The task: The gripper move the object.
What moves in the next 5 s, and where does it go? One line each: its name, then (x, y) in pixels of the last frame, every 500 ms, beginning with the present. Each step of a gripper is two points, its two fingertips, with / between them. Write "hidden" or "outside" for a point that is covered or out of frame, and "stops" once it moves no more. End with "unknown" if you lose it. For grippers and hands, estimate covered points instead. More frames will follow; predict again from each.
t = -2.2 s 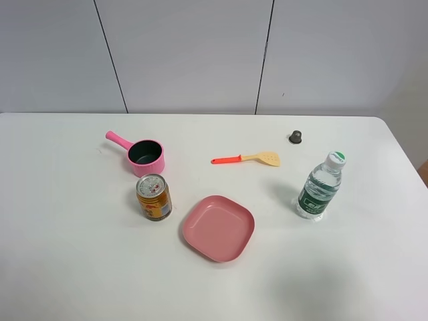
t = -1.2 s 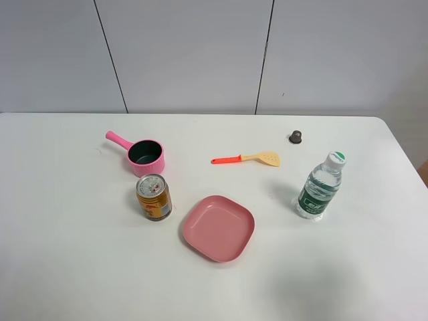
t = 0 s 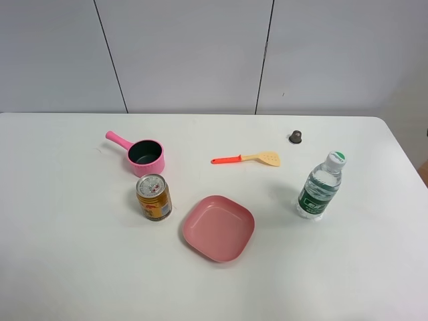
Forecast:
black robot gripper: outside (355, 67)/(423, 65) (352, 68)/(412, 74) (338, 91)/(389, 99) (318, 97)/(364, 102) (300, 111)/(340, 115) (290, 119)/(327, 122) (287, 125)/(321, 127) (284, 130)/(316, 132) (281, 136)/(311, 137) (282, 138)/(308, 139)

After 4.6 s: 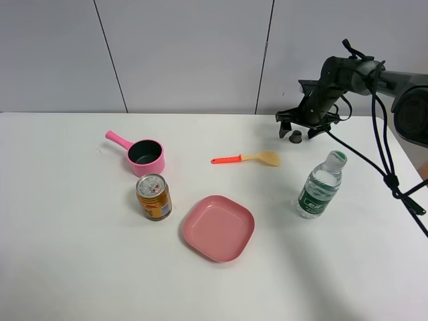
small dark coffee capsule: (296, 137) (296, 137) (296, 137) (295, 137) (295, 137) (294, 133) (294, 130) (277, 123) (241, 113) (209, 104) (189, 108)
black robot gripper: (281, 137)/(310, 138) (283, 139)/(308, 139) (284, 140)/(306, 140) (287, 140)/(302, 141) (290, 140)/(298, 142) (289, 137)/(297, 138) (289, 133)/(297, 135) (272, 127)/(280, 129) (235, 116)/(243, 119) (202, 108)/(212, 110) (182, 113)/(191, 115)

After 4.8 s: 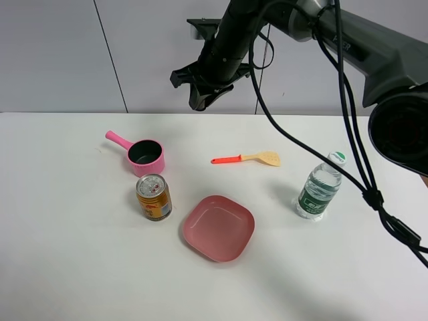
small dark coffee capsule: (199, 104) (174, 115) (185, 141) (202, 182) (208, 199) (212, 209) (216, 219) (217, 222) stops
black robot gripper: (192, 108)/(201, 110) (167, 120)/(177, 122) (179, 147)/(189, 149) (196, 188)/(207, 189) (202, 205)/(214, 205) (207, 214)/(218, 214) (211, 224)/(222, 223) (207, 195)/(218, 195) (200, 154)/(210, 154) (193, 113)/(203, 114) (262, 75)/(293, 74)

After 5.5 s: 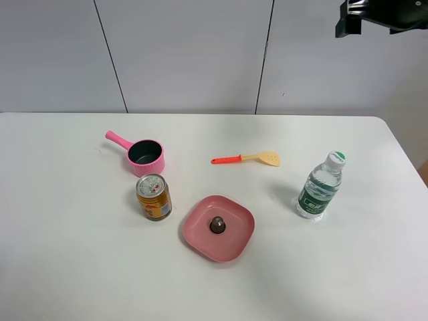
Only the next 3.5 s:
black robot gripper: (337, 36)/(391, 33) (392, 21)/(427, 21) (409, 100)/(427, 110) outside outside outside outside outside

